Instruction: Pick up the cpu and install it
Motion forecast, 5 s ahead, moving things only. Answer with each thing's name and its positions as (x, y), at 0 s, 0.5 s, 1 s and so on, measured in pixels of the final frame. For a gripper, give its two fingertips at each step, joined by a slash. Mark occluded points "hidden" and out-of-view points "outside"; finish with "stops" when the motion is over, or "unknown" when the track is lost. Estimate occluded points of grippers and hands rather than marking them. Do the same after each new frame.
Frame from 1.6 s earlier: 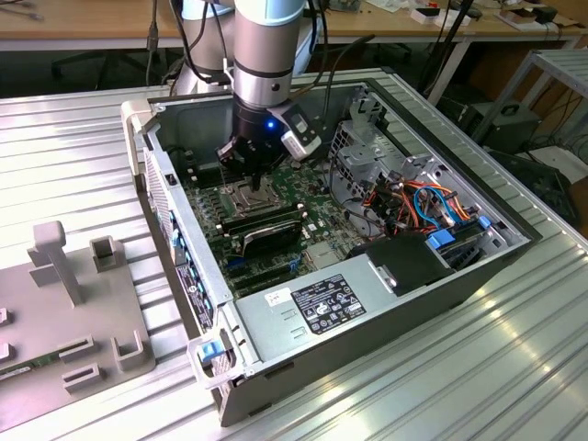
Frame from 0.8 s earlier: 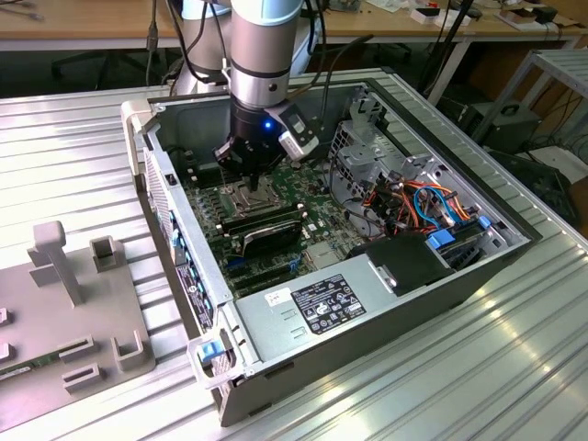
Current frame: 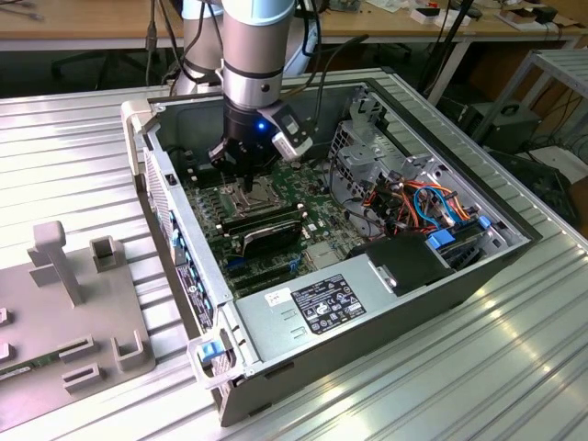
gripper: (247, 188)/(247, 188) (241, 189)/(241, 189) (239, 190)/(239, 190) (239, 190)/(239, 190) (239, 189)/(239, 189) (240, 185)/(239, 185) (240, 181)/(240, 181) (240, 178)/(240, 178) (236, 179)/(236, 179) (228, 180)/(228, 180) (223, 180)/(222, 180)

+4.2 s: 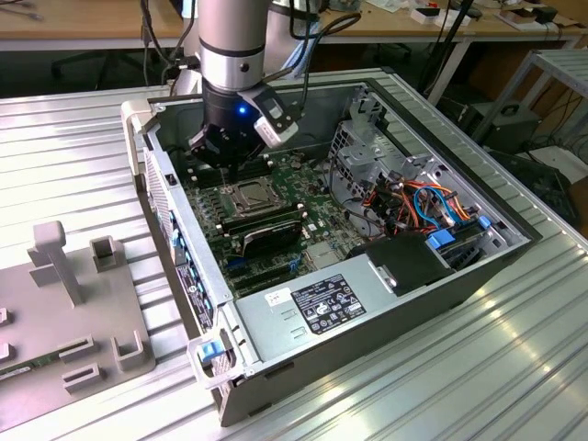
gripper: (234, 179)/(233, 179) (225, 180)/(225, 181) (222, 179)/(222, 179) (220, 176)/(220, 176) (215, 174)/(214, 174) (213, 171)/(213, 171) (212, 170)/(212, 170) (212, 170)/(212, 170) (216, 169)/(216, 169) (222, 168)/(221, 168) (227, 167)/(227, 167)

